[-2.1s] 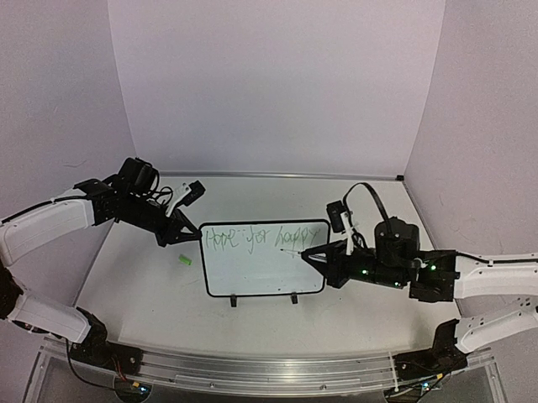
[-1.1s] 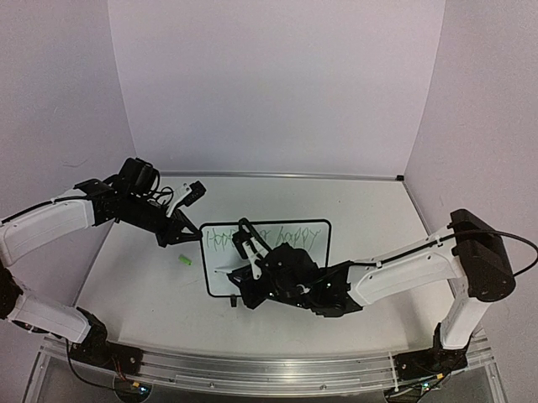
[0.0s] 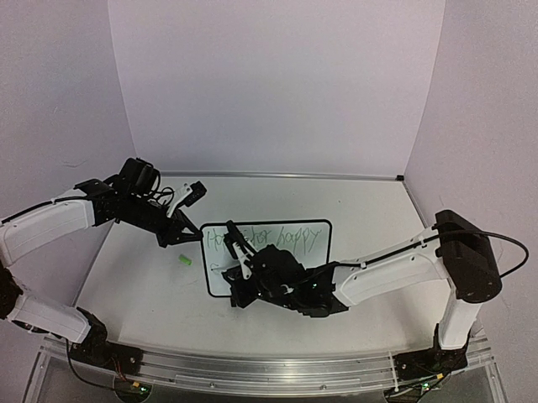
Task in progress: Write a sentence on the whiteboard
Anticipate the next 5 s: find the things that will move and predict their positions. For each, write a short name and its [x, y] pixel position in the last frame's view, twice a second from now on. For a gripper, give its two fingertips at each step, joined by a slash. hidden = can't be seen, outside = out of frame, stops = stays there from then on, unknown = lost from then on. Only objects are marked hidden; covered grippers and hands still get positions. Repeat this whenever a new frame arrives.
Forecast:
white marker pen: [227, 273] [229, 272] [233, 255] [233, 261] [235, 275] [236, 274] [233, 267] [233, 265] [235, 271] [238, 273] [241, 268]
right gripper: [222, 274]/[224, 270] [224, 274]/[226, 269] [228, 256]/[230, 253] [228, 263]/[229, 259] [230, 276]/[232, 273] [231, 274]/[232, 271] [228, 268]/[230, 264] [228, 266]/[230, 262] [230, 272]/[231, 269] [233, 273]/[234, 270] [236, 269]/[238, 265]

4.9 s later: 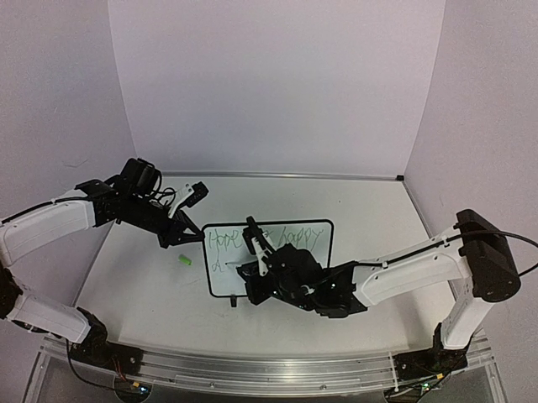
white marker pen: [241, 268] [240, 268] [238, 269] [239, 271] [240, 267] [241, 269] [244, 273] [245, 266] [245, 264] [250, 270] [255, 267]
right gripper: [236, 269]/[238, 265] [235, 269]/[237, 266] [233, 270]/[235, 267] [234, 272]/[236, 269] [235, 268]/[237, 265] [236, 270]/[238, 267] [239, 273]/[240, 270] [240, 267]/[242, 263] [240, 265]/[241, 261] [244, 271]/[246, 268] [249, 268]/[250, 265]

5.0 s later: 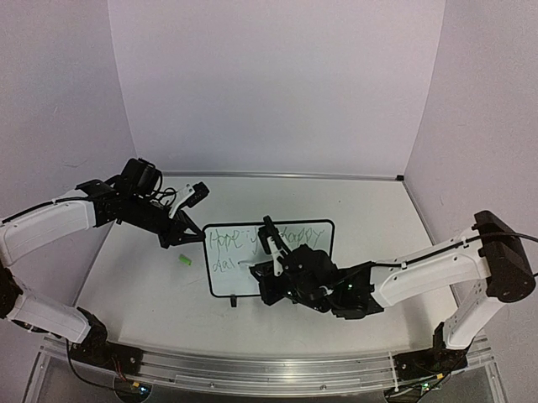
white marker pen: [255, 268] [253, 261] [248, 270] [242, 278] [242, 281] [249, 274] [257, 267] [259, 266] [259, 270] stops
right gripper: [249, 269]/[250, 265] [247, 262]/[249, 258] [242, 270]/[244, 267] [237, 279]/[239, 275] [237, 282]/[238, 279] [244, 275]/[245, 271] [251, 268]/[252, 264] [253, 267]/[255, 263] [254, 270]/[255, 266] stops

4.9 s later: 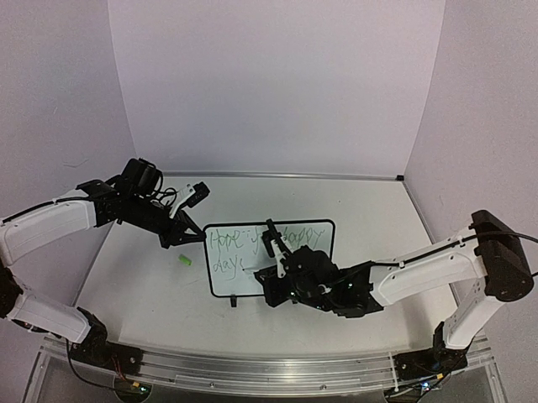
white marker pen: [260, 274] [260, 270] [263, 272] [265, 274] [270, 266] [299, 214] [332, 178] [358, 180] [357, 190] stops
left gripper: [205, 238]/[205, 233] [205, 238]/[205, 233] [205, 238]/[205, 233] [205, 238]/[205, 233] [204, 236]/[204, 232] [198, 225]/[198, 220] [190, 223]/[187, 216] [186, 243]/[178, 231] [197, 258]/[187, 246] [202, 255]/[194, 242] [205, 236]/[197, 226]
right gripper: [254, 275]/[256, 270] [254, 271]/[256, 267] [257, 272]/[259, 268] [259, 274]/[261, 271] [264, 266]/[265, 263] [293, 214]/[294, 210] [326, 177]/[327, 173] [352, 179]/[354, 176] [351, 189]/[353, 186] stops

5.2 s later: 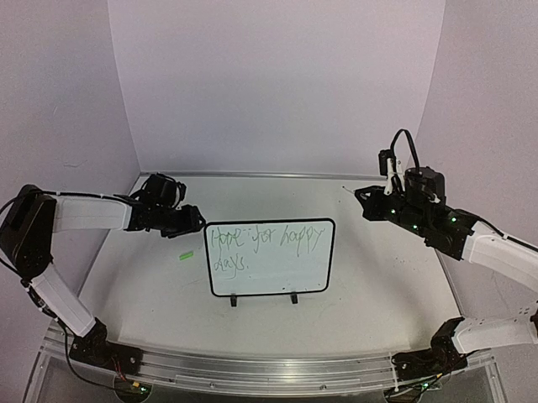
white marker pen: [360, 194] [360, 194] [359, 194] [359, 196] [360, 197] [362, 197] [364, 189] [369, 159] [341, 157] [307, 192] [301, 204]
green marker cap: [187, 255] [187, 255] [187, 255] [188, 254] [190, 253] hidden hidden [198, 181] [237, 195] [253, 227] [253, 230]
left gripper: [205, 223]/[198, 215] [197, 244]/[193, 232] [196, 253]/[193, 241] [195, 256]/[192, 246] [192, 257]/[190, 249] [192, 258]/[192, 252] [191, 242]/[192, 237] [195, 186]/[194, 182] [228, 203]/[228, 198] [245, 233]/[244, 228] [244, 236]/[244, 231]
right gripper: [354, 193]/[356, 190] [354, 193]/[356, 190] [353, 194]/[355, 190] [354, 195]/[355, 192] [355, 197]/[356, 194] [356, 197]/[358, 194] [359, 189]/[360, 186] [365, 160]/[366, 156] [340, 159]/[340, 154] [306, 195]/[305, 189] [299, 207]/[297, 201]

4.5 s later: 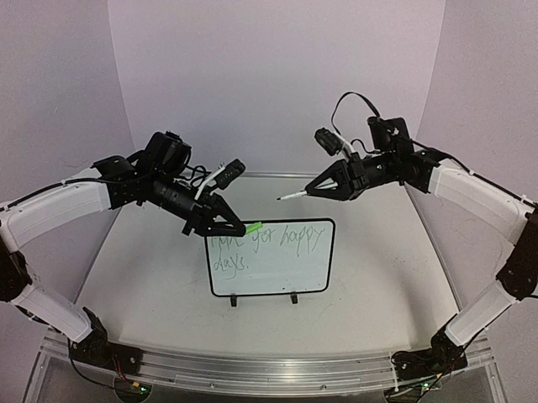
white marker pen: [308, 191] [301, 204] [295, 214] [292, 218] [291, 220] [289, 222] [285, 226] [279, 231] [273, 236] [269, 237] [290, 197]
green marker cap: [253, 227] [253, 230] [253, 232] [253, 233] [254, 234] [254, 235] [254, 238] [254, 242] [252, 247] [248, 248] [265, 203]
left gripper: [245, 233]/[244, 228] [244, 235]/[244, 230] [244, 238]/[244, 233] [244, 238]/[244, 233] [244, 239]/[244, 234] [245, 241]/[245, 236] [245, 244]/[245, 239] [245, 248]/[245, 243] [243, 252]/[243, 247] [238, 255]/[238, 249] [232, 229]/[227, 211]
right gripper: [307, 194]/[305, 188] [300, 206]/[298, 200] [293, 216]/[292, 211] [291, 221]/[289, 215] [289, 223]/[288, 217] [288, 225]/[286, 219] [283, 229]/[281, 223] [276, 234]/[274, 228] [270, 239]/[268, 234] [265, 241]/[264, 235] [285, 199]/[284, 194]

